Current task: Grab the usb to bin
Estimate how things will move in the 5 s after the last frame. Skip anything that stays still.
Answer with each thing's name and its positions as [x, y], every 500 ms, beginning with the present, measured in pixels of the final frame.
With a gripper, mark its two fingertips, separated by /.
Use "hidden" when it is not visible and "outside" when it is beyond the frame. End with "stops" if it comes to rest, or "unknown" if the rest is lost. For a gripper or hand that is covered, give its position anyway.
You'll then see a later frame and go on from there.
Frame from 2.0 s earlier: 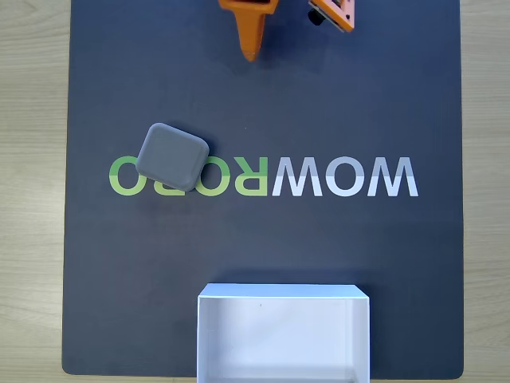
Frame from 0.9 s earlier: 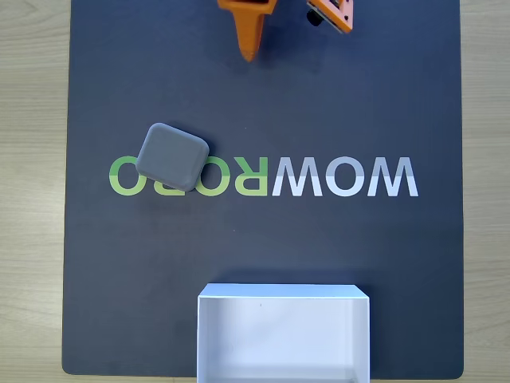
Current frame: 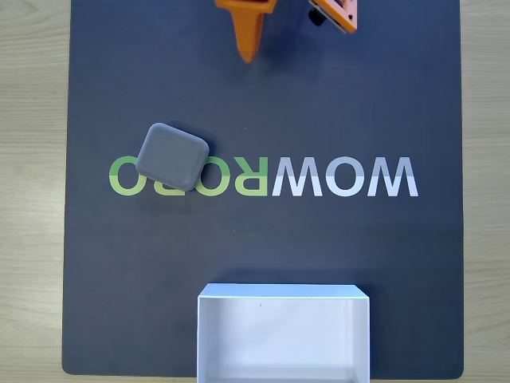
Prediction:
gray rounded square case: [173, 157] [173, 157] [173, 157] [173, 157] [173, 157] [173, 157] [173, 157] [172, 161] [171, 172] [177, 214] [210, 239]
gripper: [248, 55]/[248, 51] [224, 94]/[225, 89] [167, 93]/[169, 88] [150, 111]/[169, 62] [173, 99]/[193, 6] [187, 119]/[200, 31] [195, 123]/[206, 38] [186, 133]/[197, 62] [181, 144]/[188, 104] [192, 211]/[197, 164] [234, 208]/[231, 161]

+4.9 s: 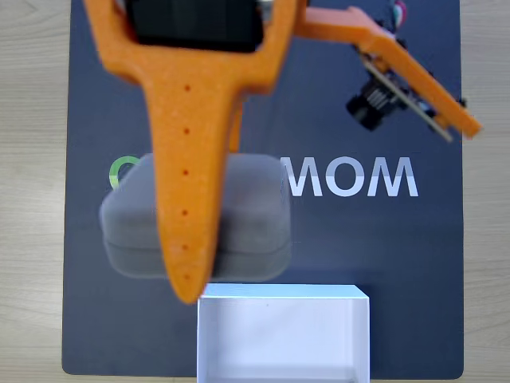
gray rounded square case: [196, 216] [265, 330] [282, 351] [291, 361] [289, 349] [293, 352] stops
gripper: [220, 208]/[219, 161] [265, 294]/[257, 241] [287, 339]/[276, 292] [292, 354]/[273, 309] [289, 330]/[268, 281] [291, 338]/[264, 274] [282, 318]/[280, 314] [272, 136]/[271, 135] [263, 78]/[263, 77] [259, 51]/[259, 50] [259, 51]/[259, 50]

